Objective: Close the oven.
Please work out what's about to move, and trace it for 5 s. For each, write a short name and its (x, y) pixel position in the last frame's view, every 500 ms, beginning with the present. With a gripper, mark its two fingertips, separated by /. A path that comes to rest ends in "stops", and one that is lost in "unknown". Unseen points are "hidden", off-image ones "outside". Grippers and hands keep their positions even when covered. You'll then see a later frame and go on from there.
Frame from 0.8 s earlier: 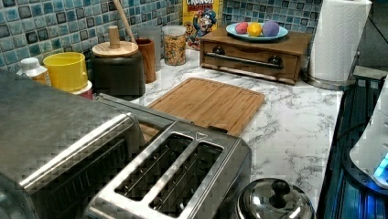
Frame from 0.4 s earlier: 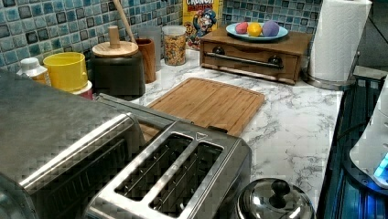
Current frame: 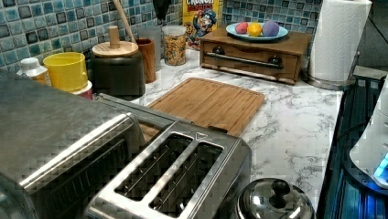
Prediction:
black robot gripper: (160, 24)/(163, 21) (162, 46)/(165, 43) (164, 68)/(167, 66) (165, 93)/(168, 91) (161, 110)/(165, 107) (160, 114)/(163, 112) (160, 116)/(163, 113) (158, 117)/(161, 115) (156, 117)/(160, 115) (155, 113)/(159, 112) (152, 108)/(155, 106)

